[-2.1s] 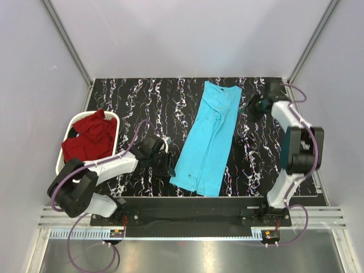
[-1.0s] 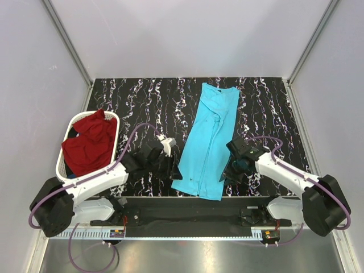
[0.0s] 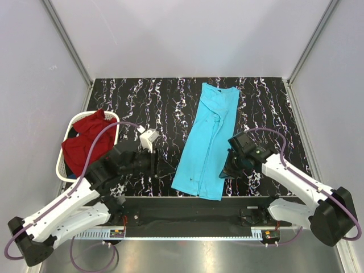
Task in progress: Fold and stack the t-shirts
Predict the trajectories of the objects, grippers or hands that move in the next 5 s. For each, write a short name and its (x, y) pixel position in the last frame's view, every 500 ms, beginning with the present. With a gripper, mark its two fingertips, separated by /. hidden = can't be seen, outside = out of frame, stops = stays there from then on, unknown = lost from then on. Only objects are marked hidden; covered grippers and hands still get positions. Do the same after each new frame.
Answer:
robot's left gripper: (170, 168)/(175, 170) (182, 171)/(186, 172) (199, 180)/(202, 182) (201, 193)/(204, 195) (200, 192)/(204, 194) (200, 192)/(203, 194) stops
robot's right gripper: (219, 176)/(220, 177) (224, 189)/(226, 190) (219, 195)/(220, 196) (220, 198)/(222, 199) (220, 196)/(224, 199) (218, 194)/(223, 197) (221, 193)/(225, 197) (221, 193)/(226, 196) (221, 195)/(226, 198) (219, 193)/(224, 196) (218, 194)/(222, 197)

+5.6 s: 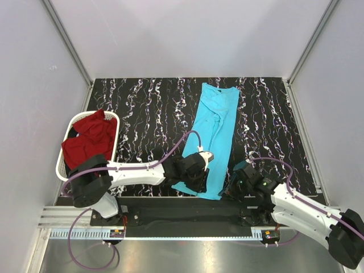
turquoise t-shirt: (209, 144) (209, 144) (209, 144) (209, 144) (209, 144) (209, 144) (212, 135) (214, 126) (214, 122) stops
robot's left gripper: (203, 189)/(206, 190) (204, 193)/(206, 194) (202, 192)/(206, 194) (175, 180)/(179, 182) (172, 185)/(177, 186) (176, 187)/(176, 187) (187, 164)/(187, 164) (194, 126)/(194, 126) (197, 116)/(197, 116) (196, 116)/(196, 116) (190, 113)/(193, 112)
robot's right gripper: (218, 195)/(222, 197) (219, 197)/(221, 198) (220, 197)/(220, 197) (220, 196)/(220, 196) (219, 195)/(219, 195) (220, 193)/(220, 193) (218, 172)/(218, 172) (223, 138)/(223, 138) (231, 124)/(231, 124) (233, 125)/(233, 125) (233, 119)/(236, 120)

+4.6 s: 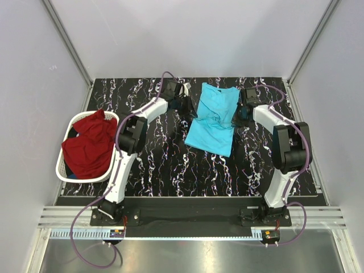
robot's left gripper: (196, 116)/(197, 116) (188, 112)/(191, 112) (191, 128)/(193, 128) (187, 129)/(190, 129) (196, 117)/(199, 117) (196, 114)/(199, 114) (193, 120)/(196, 120) (190, 145)/(193, 145) (188, 144)/(192, 144) (182, 146)/(187, 146) (184, 145)/(186, 144)
robot's right gripper: (233, 125)/(233, 125) (233, 118)/(235, 119) (230, 126)/(231, 126) (232, 120)/(233, 120) (227, 131)/(228, 132) (227, 147)/(229, 148) (225, 140)/(225, 140) (221, 151)/(221, 151) (225, 150)/(226, 150) (227, 150)/(230, 152) (229, 156)/(230, 157)

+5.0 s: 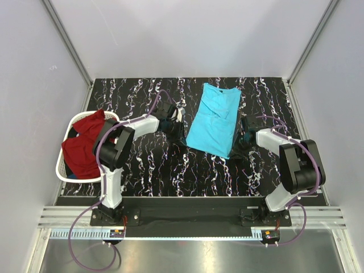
turquoise t-shirt: (215, 122) (211, 130) (205, 140) stops
robot's left gripper: (184, 145)/(186, 144) (187, 153)/(187, 153) (180, 180)/(183, 180) (182, 154)/(186, 154) (181, 151)/(187, 151) (173, 163)/(181, 164) (176, 177)/(183, 177) stops
robot's right gripper: (229, 156)/(230, 157) (230, 150)/(234, 152) (229, 151)/(234, 153) (222, 144)/(226, 145) (225, 143)/(230, 145) (224, 164)/(232, 170) (222, 175)/(228, 181) (223, 174)/(227, 180) (226, 176)/(227, 177) stops

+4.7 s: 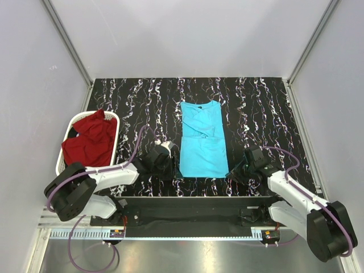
turquoise t-shirt: (203, 141) (203, 141) (203, 141) (203, 143) (202, 145) (202, 143) (201, 136) (202, 127) (199, 117) (198, 121) (200, 143)
robot's left gripper: (177, 177)/(182, 176) (179, 176)/(184, 176) (178, 177)/(183, 176) (179, 177)/(179, 177) (182, 182)/(182, 182) (185, 175)/(185, 175) (179, 141)/(179, 141) (178, 114)/(178, 114) (178, 103)/(178, 103) (175, 136)/(175, 136) (181, 174)/(181, 174)
robot's right gripper: (226, 176)/(226, 176) (226, 176)/(226, 176) (226, 176)/(226, 176) (225, 177)/(225, 177) (227, 175)/(227, 175) (231, 167)/(231, 167) (223, 133)/(223, 133) (223, 107)/(223, 107) (217, 97)/(217, 97) (224, 129)/(224, 129) (228, 168)/(228, 168)

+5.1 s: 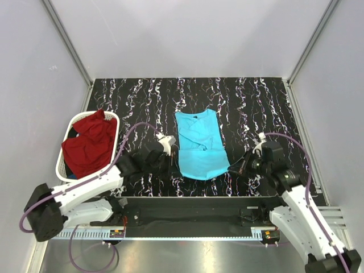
turquoise t-shirt: (201, 146) (202, 150) (202, 141) (200, 134) (199, 131) (198, 130) (198, 130) (201, 134) stops
robot's left gripper: (181, 175)/(181, 175) (180, 176)/(180, 176) (180, 134)/(180, 134) (175, 118)/(175, 118) (173, 116)/(173, 116) (171, 113)/(173, 112) (189, 133)/(191, 133) (184, 148)/(186, 148) (189, 139)/(191, 139) (184, 154)/(185, 154) (182, 153)/(184, 153)
robot's right gripper: (228, 168)/(228, 168) (232, 171)/(232, 171) (226, 129)/(226, 129) (219, 108)/(219, 108) (213, 107)/(213, 107) (215, 107)/(222, 110) (210, 119)/(213, 120) (209, 140)/(211, 141) (198, 135)/(198, 135) (201, 150)/(201, 150) (209, 150)/(209, 150)

